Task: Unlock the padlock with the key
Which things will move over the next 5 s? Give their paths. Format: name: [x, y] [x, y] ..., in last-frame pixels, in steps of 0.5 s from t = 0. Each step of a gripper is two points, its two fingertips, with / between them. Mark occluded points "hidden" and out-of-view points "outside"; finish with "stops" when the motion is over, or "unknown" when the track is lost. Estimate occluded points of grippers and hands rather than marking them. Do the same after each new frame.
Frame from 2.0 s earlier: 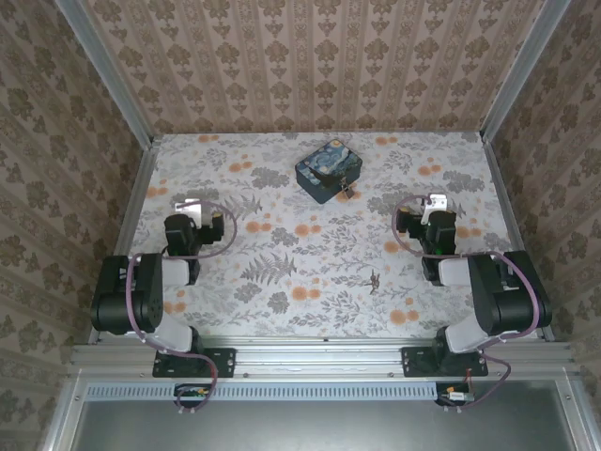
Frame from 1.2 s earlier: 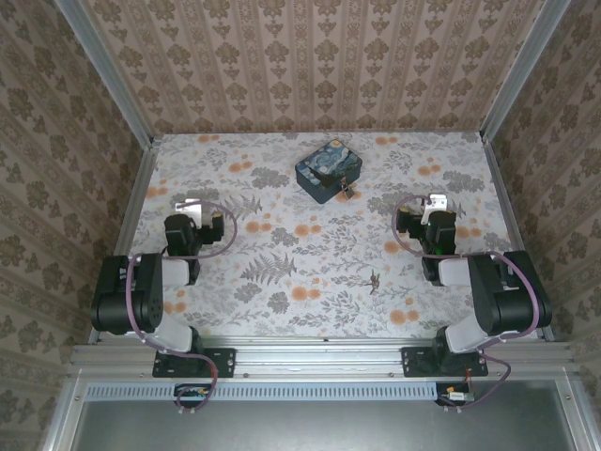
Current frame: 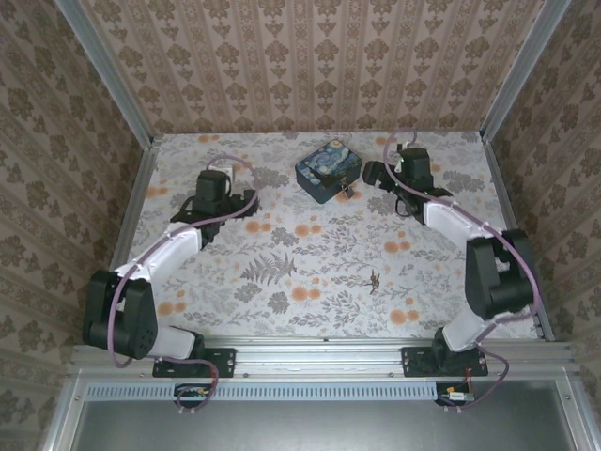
blue Starry Night tin box: [329, 171] [329, 171] [323, 173] [304, 187] [295, 206] [297, 223] [300, 237] stops
small metal padlock: [348, 192] [348, 192] [344, 192] [326, 207] [315, 228] [316, 247] [317, 261] stops
robot's left gripper: [219, 196]/[249, 195] [240, 218]/[269, 217] [251, 228]/[279, 226] [235, 226]/[265, 223] [228, 215]/[257, 207] [254, 224]/[281, 219] [245, 227]/[274, 223] [198, 219]/[227, 208] [243, 234]/[274, 232] [249, 230]/[280, 227] [251, 228]/[282, 226]
robot's right gripper: [370, 168]/[399, 176] [349, 154]/[374, 165] [337, 153]/[358, 161] [321, 172]/[336, 172] [298, 206]/[309, 202] [306, 221]/[318, 216] [326, 217]/[346, 211] [373, 255]/[385, 257] [377, 277]/[385, 279] [376, 277]/[383, 280] [374, 280]/[381, 283]

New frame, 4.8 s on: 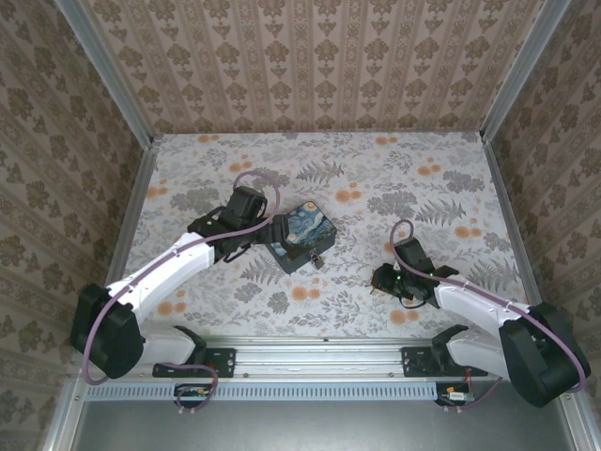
small keys on a ring: [375, 282] [373, 281] [367, 275] [351, 256] [342, 258] [333, 259] [327, 260] [327, 260] [326, 261] [322, 248] [320, 226]
robot's left gripper: [250, 228]/[281, 226] [251, 228]/[282, 226] [255, 221]/[286, 220] [307, 236]/[318, 238] [325, 245]/[329, 247] [326, 250]/[329, 252] [327, 251]/[329, 252] [328, 251]/[330, 252] [326, 253]/[327, 253] [315, 233]/[315, 233] [314, 215]/[314, 215]
robot's right gripper: [374, 280]/[381, 283] [371, 277]/[375, 278] [371, 271]/[371, 271] [351, 253]/[351, 253] [335, 253]/[336, 253] [332, 257]/[333, 256] [331, 256]/[331, 256] [328, 257]/[329, 257] [326, 259]/[326, 259] [328, 250]/[332, 249] [324, 220]/[329, 222]

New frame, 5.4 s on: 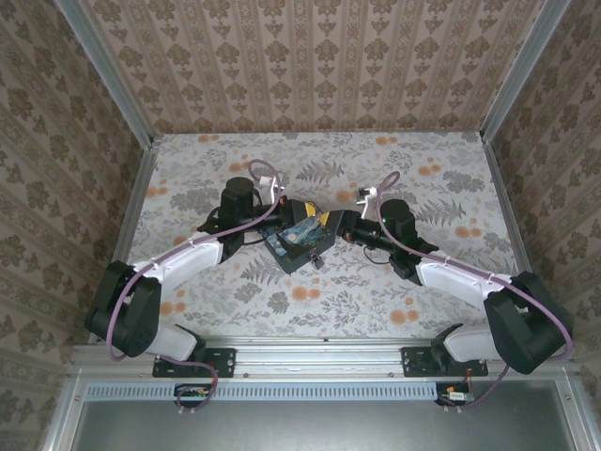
robot's right gripper: [321, 218]/[326, 220] [316, 216]/[318, 219] [314, 213]/[314, 214] [316, 216]/[316, 216] [316, 220]/[316, 221] [315, 222]/[315, 222] [316, 222]/[318, 223] [315, 218]/[317, 221] [313, 216]/[314, 218] stops

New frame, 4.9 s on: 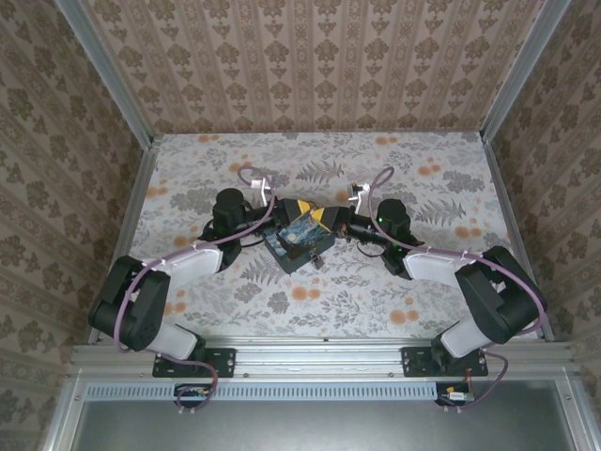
blue Starry Night tin box: [300, 237] [300, 237] [300, 237] [300, 237] [299, 236] [297, 235] [294, 234] [293, 235] [295, 240] [302, 252] [303, 255]
small metal padlock: [317, 261] [317, 261] hidden hidden hidden hidden hidden hidden [311, 239] [313, 242] [313, 243]
small keys on a ring: [313, 215] [322, 222] [348, 227] [379, 232] [389, 233] [389, 234] [389, 234] [382, 236] [352, 244] [337, 247] [332, 247]
robot's left gripper: [308, 207]/[308, 207] [299, 216]/[304, 212] [294, 218]/[310, 230] [320, 264]/[312, 289] [324, 258]/[311, 278] [323, 254]/[312, 269] [317, 256]/[309, 267] [318, 257]/[313, 263] [315, 226]/[314, 234] [314, 232]/[314, 240] [314, 234]/[314, 242]
robot's right gripper: [313, 215]/[313, 215] [319, 220]/[319, 220] [359, 237]/[359, 237] [394, 236]/[394, 237] [392, 233]/[393, 233] [391, 232]/[392, 233] [391, 233]/[391, 233] [387, 235]/[388, 235] [355, 243]/[356, 244] [340, 246]/[340, 246] [337, 242]/[337, 242]

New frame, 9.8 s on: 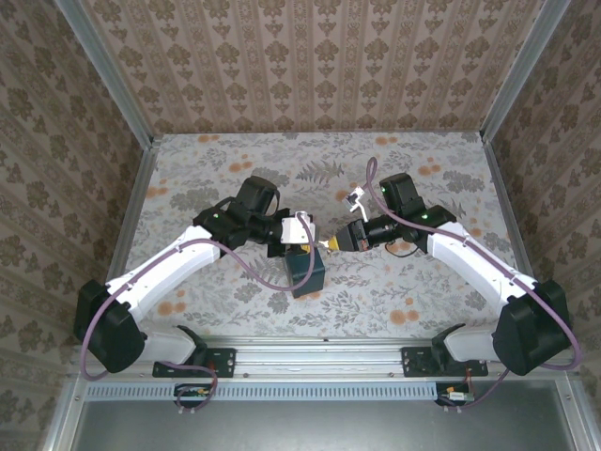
small keys on a ring: [325, 246] [323, 244] [320, 244] [317, 243] [314, 243] stops
robot's right gripper: [329, 245]/[329, 245] [327, 243]/[328, 243] [323, 243]/[323, 243] [317, 241]/[317, 241] [315, 240]/[315, 240] [331, 227]/[336, 228] [325, 236]/[328, 226] [318, 244]/[319, 233] [315, 245]/[316, 235] [313, 243]/[314, 236] [312, 239]/[312, 238]

